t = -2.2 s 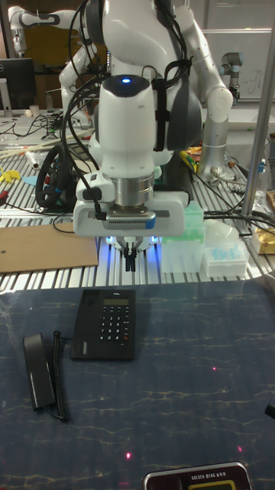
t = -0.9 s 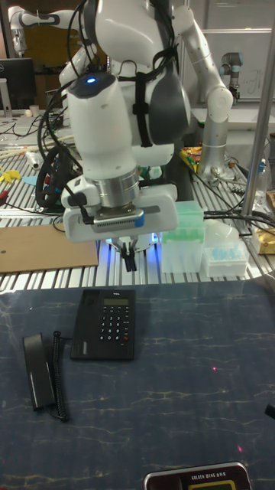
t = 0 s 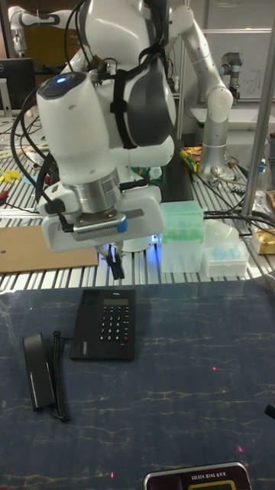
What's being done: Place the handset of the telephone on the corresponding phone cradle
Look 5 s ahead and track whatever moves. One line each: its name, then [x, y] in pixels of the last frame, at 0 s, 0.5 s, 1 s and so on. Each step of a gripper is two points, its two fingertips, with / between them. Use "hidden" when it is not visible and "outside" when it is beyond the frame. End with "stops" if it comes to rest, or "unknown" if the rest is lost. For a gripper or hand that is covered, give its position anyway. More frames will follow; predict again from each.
robot gripper: [116, 279]/[122, 278] [115, 279]/[121, 278] [114, 280]/[119, 279] [112, 279]/[118, 279] [108, 281]/[114, 282] [100, 287]/[105, 287] [90, 294]/[95, 294] [71, 311]/[76, 310] [52, 327]/[58, 326] [37, 341]/[43, 340] [36, 343]/[42, 342]

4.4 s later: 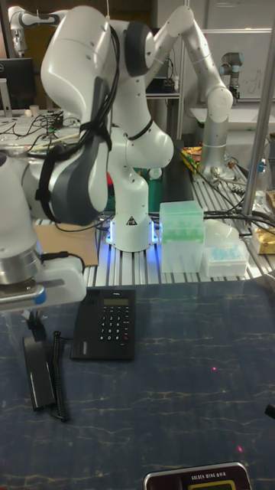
robot gripper: [37, 341]/[43, 339] [36, 343]/[42, 341] [35, 345]/[41, 344] [30, 345]/[43, 343] [25, 345]/[47, 342] [20, 345]/[50, 342] [15, 344]/[53, 341] [10, 344]/[57, 340] [7, 346]/[55, 341] [5, 349]/[51, 342] [3, 352]/[47, 344]

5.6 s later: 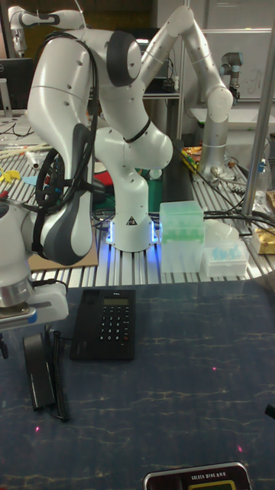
robot gripper: [6, 358]/[50, 350] [7, 360]/[52, 352] [8, 362]/[53, 353] [9, 363]/[54, 354] [10, 360]/[54, 353] [10, 359]/[54, 354] [11, 362]/[55, 356] [11, 365]/[55, 359] [14, 365]/[52, 359] [17, 365]/[49, 360] [20, 364]/[46, 360]

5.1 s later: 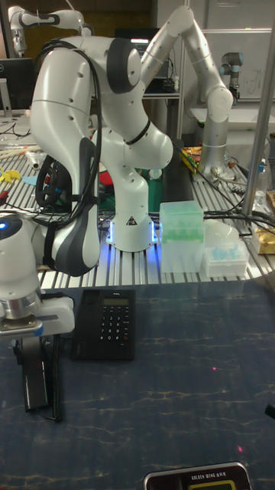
black telephone handset: [34, 372] [36, 357] [38, 341] [38, 339] [37, 337] [41, 333] [47, 329] [53, 325] [61, 320] [71, 315] [80, 315]
robot gripper: [20, 364]/[46, 360] [23, 348]/[48, 346] [26, 332]/[51, 331] [27, 329]/[52, 329] [28, 326]/[53, 327] [31, 322]/[56, 324] [37, 319]/[61, 321] [43, 316]/[67, 317] [51, 312]/[74, 313] [62, 306]/[84, 308] [71, 306]/[92, 308]

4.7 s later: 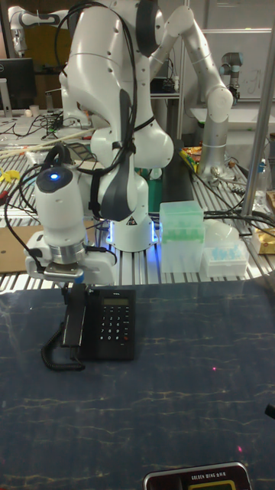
black telephone handset: [75, 313] [83, 316] [84, 318] [85, 318] stops
robot gripper: [67, 304]/[88, 307] [74, 307]/[95, 309] [74, 308]/[96, 311] [74, 309]/[96, 311] [74, 309]/[96, 312] [74, 310]/[96, 312] [74, 310]/[97, 312] [71, 305]/[99, 308] [67, 301]/[101, 304] [65, 296]/[102, 300] [64, 293]/[101, 297]

